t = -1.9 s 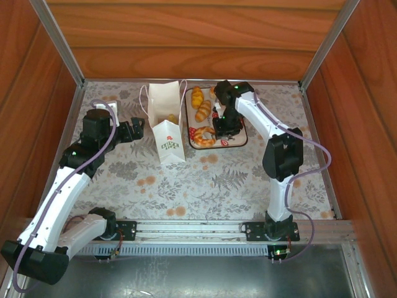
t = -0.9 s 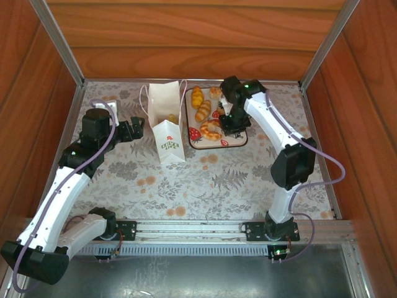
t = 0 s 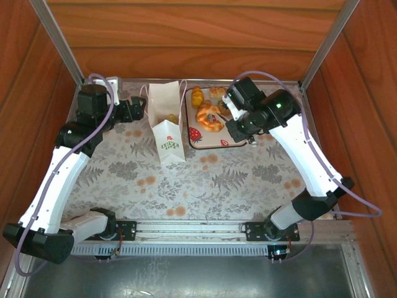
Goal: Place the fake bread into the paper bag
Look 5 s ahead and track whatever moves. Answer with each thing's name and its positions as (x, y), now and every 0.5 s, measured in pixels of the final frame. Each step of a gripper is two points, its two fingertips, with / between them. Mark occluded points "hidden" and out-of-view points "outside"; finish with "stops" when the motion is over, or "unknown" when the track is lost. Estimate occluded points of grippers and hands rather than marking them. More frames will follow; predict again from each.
ring-shaped braided bread: (210, 117) (202, 107) (182, 97) (177, 99) (171, 101) (169, 107) (171, 120) stops
white-tipped tongs: (233, 126) (233, 120) (220, 113) (209, 111) (199, 109) (192, 109) (192, 110) (195, 109) (209, 109) (229, 125) (232, 133)
robot's left gripper: (123, 102)/(144, 101) (130, 97)/(138, 97) (133, 97)/(134, 97) (131, 101)/(131, 101) (127, 101)/(128, 101) (127, 102)/(128, 102) (129, 103)/(129, 103) (129, 103)/(135, 103) (121, 103)/(141, 102) (111, 118)/(134, 114) (109, 126)/(131, 120)
robot's right gripper: (234, 132)/(240, 129) (235, 127)/(241, 123) (223, 121)/(228, 117) (191, 115)/(196, 111) (191, 115)/(196, 111) (195, 115)/(200, 110) (193, 116)/(202, 108) (194, 111)/(204, 103) (212, 115)/(223, 108) (234, 137)/(246, 131) (228, 140)/(238, 138)

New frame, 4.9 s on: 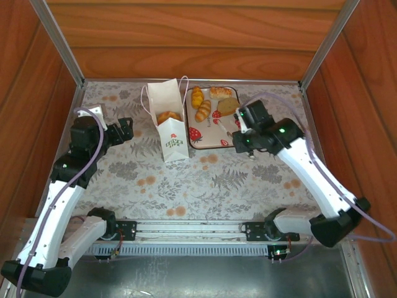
striped bread loaf: (203, 111) (203, 111) (203, 111) (203, 111) (202, 111) (203, 111) (207, 109) (216, 96) (222, 74) (189, 67) (173, 79)
white-tipped tongs: (236, 135) (213, 123) (210, 118) (208, 117) (206, 117) (207, 117) (214, 116) (227, 112) (238, 98) (213, 93) (196, 99)
robot's left gripper: (107, 125)/(130, 119) (111, 124)/(134, 118) (112, 124)/(134, 119) (112, 125)/(134, 120) (113, 125)/(135, 120) (113, 125)/(135, 120) (114, 123)/(136, 118) (123, 100)/(141, 97) (134, 88)/(142, 87) (141, 93)/(141, 93) (131, 95)/(131, 95)
robot's right gripper: (234, 142)/(245, 140) (212, 130)/(221, 128) (209, 124)/(220, 122) (207, 122)/(220, 121) (204, 122)/(216, 122) (205, 124)/(213, 123) (212, 122)/(219, 122) (225, 115)/(233, 115) (237, 103)/(245, 102) (215, 98)/(222, 95) (183, 102)/(189, 97)

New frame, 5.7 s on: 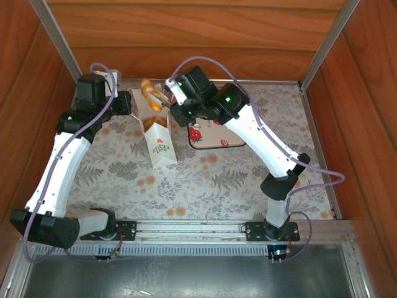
striped bread loaf: (151, 95) (159, 102) (166, 111) (164, 125) stops
white-tipped tongs: (172, 108) (177, 114) (180, 118) (179, 119) (177, 117) (183, 110) (201, 110) (220, 111) (211, 111) (205, 104) (209, 104)
robot's left gripper: (130, 96)/(130, 96) (128, 95)/(128, 95) (127, 97)/(127, 97) (127, 97)/(127, 97) (127, 99)/(127, 99) (120, 101)/(130, 99) (112, 110)/(134, 104) (108, 118)/(130, 113) (109, 126)/(130, 120) (111, 126)/(133, 121) (113, 127)/(134, 121)
robot's right gripper: (173, 113)/(179, 108) (177, 123)/(184, 117) (181, 124)/(190, 117) (180, 125)/(191, 116) (178, 124)/(190, 115) (182, 118)/(194, 108) (209, 116)/(221, 108) (217, 118)/(230, 116) (207, 117)/(218, 116) (202, 106)/(213, 105) (199, 109)/(209, 108)

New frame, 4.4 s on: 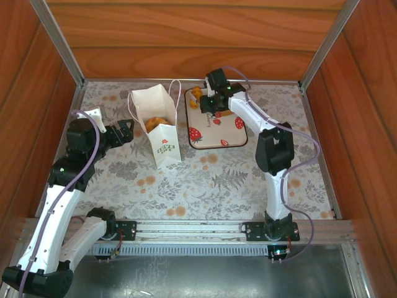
yellow croissant: (196, 97) (200, 96) (204, 94) (208, 92) (201, 81) (194, 71) (167, 88) (151, 103) (152, 109) (154, 114) (158, 123)
white-tipped tongs: (204, 104) (208, 104) (212, 103) (216, 102) (215, 99) (213, 95) (186, 105) (169, 113) stops
robot's left gripper: (111, 126)/(132, 121) (113, 127)/(134, 121) (113, 127)/(134, 121) (116, 119)/(136, 113) (129, 121)/(141, 117) (131, 120)/(136, 119) (131, 119)/(133, 118) stops
robot's right gripper: (202, 107)/(213, 106) (199, 108)/(209, 107) (201, 110)/(208, 109) (215, 105)/(221, 105) (229, 103)/(236, 102) (214, 101)/(221, 98) (179, 107)/(186, 102) (170, 121)/(176, 116) (170, 123)/(176, 118) stops

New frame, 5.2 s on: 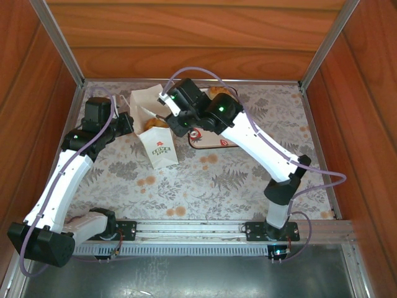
bread slice: hidden hidden hidden (228, 106) (228, 106) (227, 106) (227, 105) (226, 105) (226, 104) (227, 101) (229, 97)
white-tipped tongs: (169, 115) (189, 111) (214, 116) (240, 123) (243, 123) (243, 122) (243, 121) (243, 119) (243, 120) (244, 120) (247, 116)
robot's left gripper: (131, 120)/(133, 119) (127, 120)/(136, 117) (121, 120)/(137, 116) (114, 119)/(135, 115) stops
robot's right gripper: (169, 123)/(179, 115) (190, 119)/(201, 111) (227, 111)/(238, 111) (241, 124)/(247, 131) (241, 121)/(243, 129) (240, 120)/(242, 128) (243, 117)/(244, 125) (241, 117)/(243, 124) (240, 117)/(241, 124) (240, 118)/(241, 123) (244, 114)/(246, 117)

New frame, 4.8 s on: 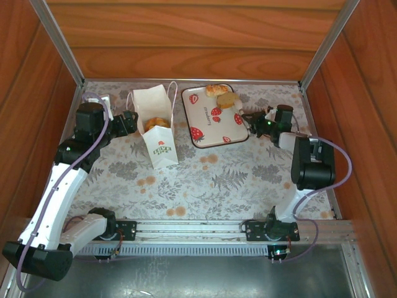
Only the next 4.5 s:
bread slice: (228, 100) (232, 92) (217, 85) (201, 79) (186, 72) (159, 89) (154, 100) (158, 109) hidden hidden
white-tipped tongs: (245, 119) (250, 112) (239, 109) (228, 105) (218, 102) (188, 111) (180, 118) (178, 121) (178, 121) (182, 118)
robot's left gripper: (117, 118)/(137, 114) (116, 118)/(136, 113) (117, 114)/(137, 110) (116, 107)/(134, 102) (123, 106)/(134, 103) (125, 104)/(128, 103) (123, 107)/(125, 106) (122, 108)/(124, 107) stops
robot's right gripper: (242, 116)/(243, 120) (249, 113)/(250, 117) (251, 112)/(253, 115) (238, 105)/(241, 105) (219, 108)/(223, 108) (187, 116)/(193, 114) (181, 124)/(186, 121) (180, 127)/(187, 124) (179, 127)/(189, 123) (182, 125)/(192, 120)

